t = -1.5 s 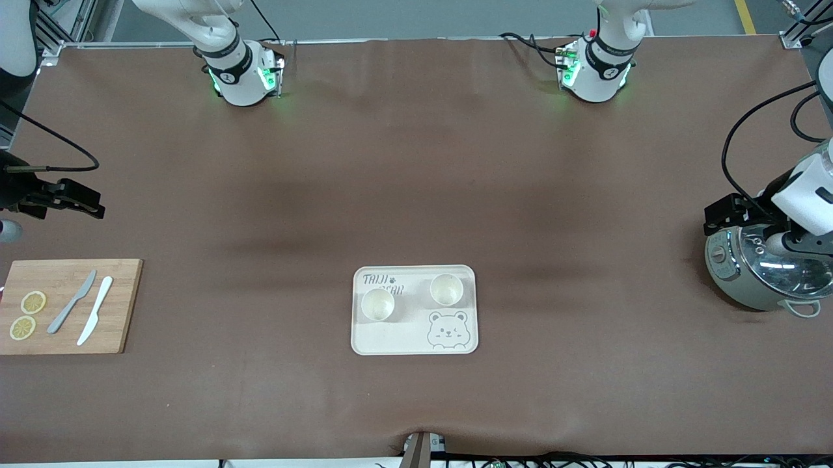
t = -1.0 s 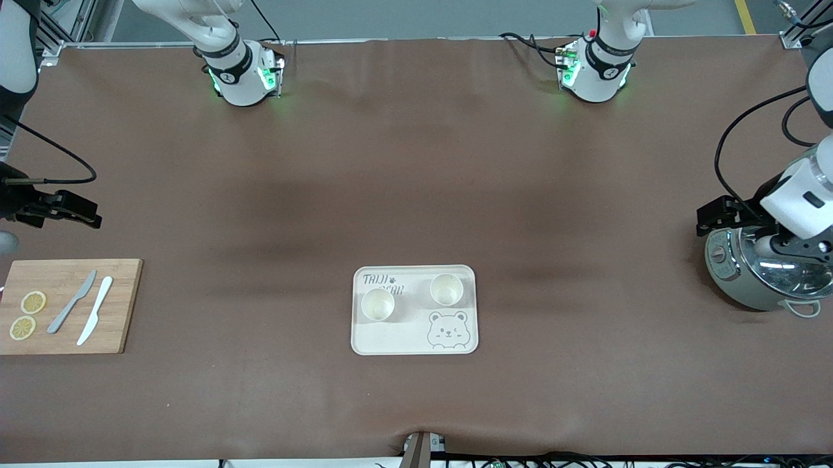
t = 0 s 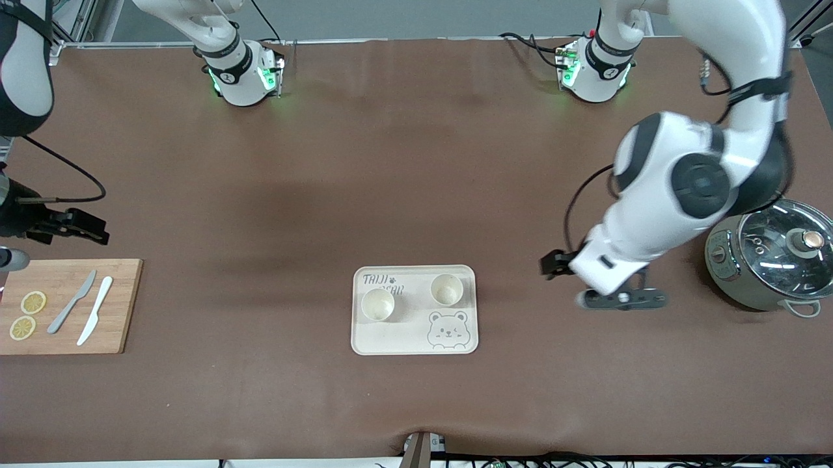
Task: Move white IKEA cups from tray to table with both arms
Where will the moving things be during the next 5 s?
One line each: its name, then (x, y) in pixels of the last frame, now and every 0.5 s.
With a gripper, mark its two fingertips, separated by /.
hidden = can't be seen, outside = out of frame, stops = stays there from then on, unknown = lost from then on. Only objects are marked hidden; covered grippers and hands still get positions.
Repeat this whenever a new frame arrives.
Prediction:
white cup: (446, 290) (446, 290) (446, 290) (446, 290) (446, 290) (447, 290) (456, 290) (542, 260) (609, 233) (607, 217) (600, 204)
robot's left gripper: (547, 276)/(592, 276) (477, 287)/(516, 284) (457, 279)/(493, 274) (449, 283)/(485, 278) (446, 289)/(481, 285) (453, 294)/(471, 290) (464, 296)/(465, 296) (543, 283)/(545, 283) (631, 234)/(633, 234) (638, 214)/(640, 214) (610, 209)/(611, 209)
robot's right gripper: (55, 240)/(106, 241) (131, 256)/(176, 265) (242, 276)/(283, 280) (314, 277)/(353, 281) (328, 294)/(365, 298) (331, 304)/(366, 308) (340, 305)/(374, 309) (343, 306)/(377, 309) (345, 305)/(378, 308) (347, 307)/(376, 309) (359, 309)/(366, 309)

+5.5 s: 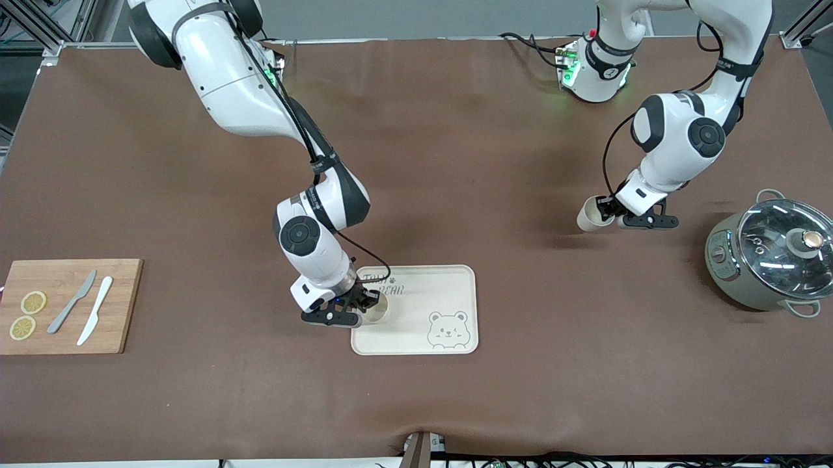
white cup: (372, 307) (341, 305) (248, 308) (188, 310) (181, 306) (187, 304) (194, 302) stops
robot's left gripper: (603, 219)/(604, 219) (603, 225)/(604, 225) (595, 227)/(611, 229) (629, 211)/(668, 214) (670, 246)/(720, 247) (698, 223)/(755, 226) (705, 197)/(763, 201) (701, 196)/(758, 202) (712, 197)/(770, 207) (687, 192)/(744, 201) (683, 200)/(739, 209)
robot's right gripper: (363, 309)/(364, 309) (336, 306)/(337, 306) (228, 313)/(230, 313) (166, 317)/(167, 316) (164, 315)/(165, 314) (176, 311)/(177, 311) (180, 309)/(181, 309) (189, 308)/(191, 308) (188, 310)/(194, 307) (159, 318)/(191, 304) (83, 257)/(127, 247)

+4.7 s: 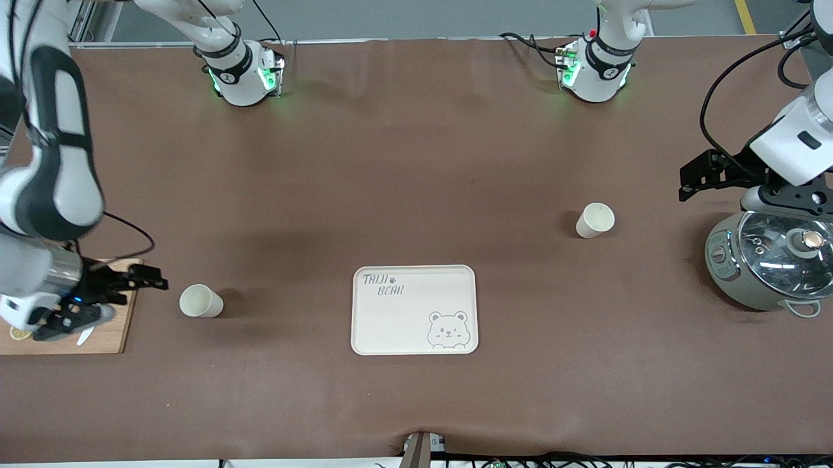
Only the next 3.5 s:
robot's left gripper: (683, 197)/(739, 206) (686, 201)/(742, 209) (683, 206)/(738, 214) (680, 207)/(737, 219) (668, 203)/(725, 216) stops
robot's right gripper: (127, 299)/(165, 285) (53, 217)/(102, 209) (46, 185)/(96, 181) (33, 182)/(84, 183) (28, 185)/(80, 186) (22, 186)/(74, 187) stops

